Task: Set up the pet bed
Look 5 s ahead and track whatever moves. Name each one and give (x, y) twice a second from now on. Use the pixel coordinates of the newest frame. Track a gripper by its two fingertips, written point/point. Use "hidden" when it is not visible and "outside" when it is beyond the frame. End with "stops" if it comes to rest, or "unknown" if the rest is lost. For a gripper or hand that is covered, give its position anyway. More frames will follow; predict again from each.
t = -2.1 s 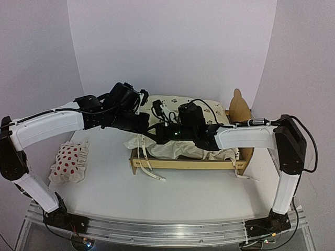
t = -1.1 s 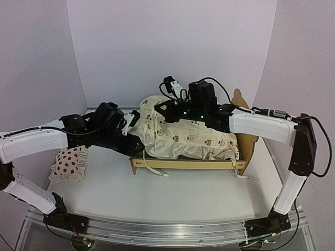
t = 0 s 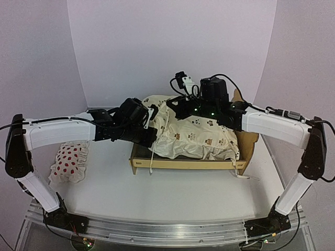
robot's left gripper: (155, 138)/(155, 139) (158, 122)/(158, 122) (159, 120)/(159, 121) (159, 130)/(159, 130) (153, 141)/(153, 141) (139, 151)/(152, 154) (131, 160)/(147, 164) (128, 156)/(142, 160) (112, 150)/(127, 151) (112, 152)/(128, 155) (120, 156)/(137, 160)
robot's right gripper: (169, 103)/(169, 103) (178, 98)/(178, 98) (179, 98)/(179, 98) (179, 98)/(179, 98) (174, 107)/(174, 107) (167, 118)/(167, 118) (155, 142)/(155, 142) (151, 153)/(151, 153) (130, 165)/(138, 164) (156, 169)/(168, 163) (172, 186)/(181, 179)

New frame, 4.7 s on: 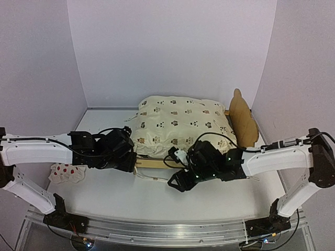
cream paw-print cushion with ties: (184, 129) (184, 129) (185, 129) (186, 127) (187, 126) (188, 124) (188, 124) (189, 124) (189, 124) (188, 126) (188, 128)
robot's left gripper: (119, 157)/(135, 161) (121, 158)/(134, 161) (131, 160)/(133, 160) (132, 157)/(133, 158) (134, 152)/(134, 152) (135, 150)/(135, 150) (135, 150)/(136, 150) (136, 150)/(137, 150) (136, 150)/(137, 150) (134, 154)/(135, 154) (131, 154)/(139, 156)
robot's right gripper: (169, 183)/(178, 176) (172, 181)/(180, 174) (172, 180)/(180, 173) (171, 182)/(179, 175) (166, 181)/(175, 173) (157, 170)/(166, 163) (153, 166)/(160, 160) (156, 159)/(157, 158) (156, 171)/(156, 171) (160, 174)/(160, 174) (170, 182)/(170, 182)

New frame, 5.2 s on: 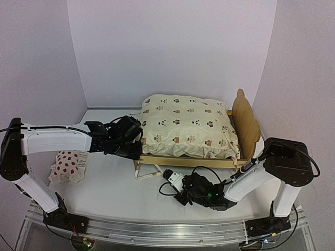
cream paw-print cushion with ties: (187, 128) (191, 130) (191, 131) (190, 132) (189, 132) (190, 131) (194, 129) stops
wooden pet bed frame: (197, 136) (199, 138) (200, 138) (200, 140) (200, 140) (201, 139) (204, 139) stops
robot's left gripper: (132, 150)/(141, 152) (134, 150)/(141, 152) (135, 153)/(142, 155) (129, 153)/(139, 155) (130, 164)/(138, 166) (138, 165)/(139, 166) (141, 160)/(142, 160) (137, 159)/(144, 160) (134, 161)/(142, 163) (140, 171)/(151, 175) (146, 182)/(159, 187)
robot's right gripper: (172, 184)/(172, 184) (176, 189)/(176, 189) (164, 194)/(164, 194) (152, 186)/(152, 186) (159, 202)/(159, 202) (164, 205)/(164, 205) (161, 202)/(161, 202) (162, 206)/(162, 206) (157, 206)/(163, 201) (166, 197)/(173, 192) (176, 199)/(183, 193)

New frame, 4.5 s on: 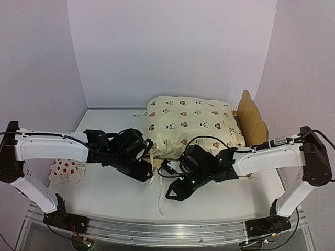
robot's left gripper: (140, 172)/(151, 176) (146, 182)/(160, 187) (154, 181)/(167, 187) (159, 182)/(167, 185) (159, 183)/(166, 185) (154, 182)/(162, 185) (156, 184)/(159, 185) (155, 185)/(155, 185) (152, 181)/(152, 181) (150, 171)/(152, 172) (137, 180)/(139, 181)
robot's right gripper: (167, 197)/(174, 191) (176, 199)/(183, 193) (180, 201)/(186, 195) (181, 201)/(187, 195) (181, 201)/(187, 196) (181, 203)/(187, 197) (181, 203)/(187, 198) (179, 201)/(185, 196) (175, 196)/(180, 192) (167, 198)/(173, 193) (152, 204)/(159, 200)

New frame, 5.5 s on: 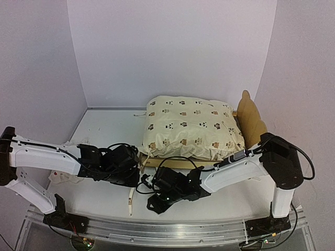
robot's left gripper: (136, 179)/(138, 180) (137, 179)/(139, 179) (151, 174)/(152, 174) (152, 174)/(152, 174) (149, 171)/(151, 170) (128, 187)/(138, 184) (128, 189)/(134, 189) (126, 184)/(133, 184) (118, 182)/(126, 181) stops
robot's right gripper: (148, 207)/(156, 202) (155, 202)/(156, 202) (171, 191)/(171, 191) (176, 182)/(176, 182) (176, 179)/(176, 179) (170, 183)/(170, 183) (164, 191)/(164, 191) (144, 206)/(144, 206) (148, 209)/(154, 204) (161, 201)/(168, 195) (161, 199)/(167, 194)

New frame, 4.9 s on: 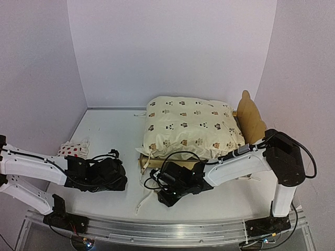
robot's left gripper: (118, 180)/(126, 180) (118, 180)/(126, 180) (121, 177)/(130, 177) (128, 176)/(136, 176) (133, 171)/(139, 171) (142, 171)/(147, 171) (139, 169)/(143, 169) (138, 169)/(142, 170) (134, 168)/(139, 168) (138, 168)/(143, 167) (138, 168)/(142, 166)
robot's right gripper: (160, 200)/(167, 194) (160, 198)/(161, 198) (173, 197)/(173, 197) (174, 182)/(174, 182) (171, 171)/(171, 171) (160, 173)/(160, 173) (157, 170)/(157, 170) (155, 172)/(155, 172) (149, 171)/(149, 171) (145, 171)/(145, 171) (144, 171)/(144, 171)

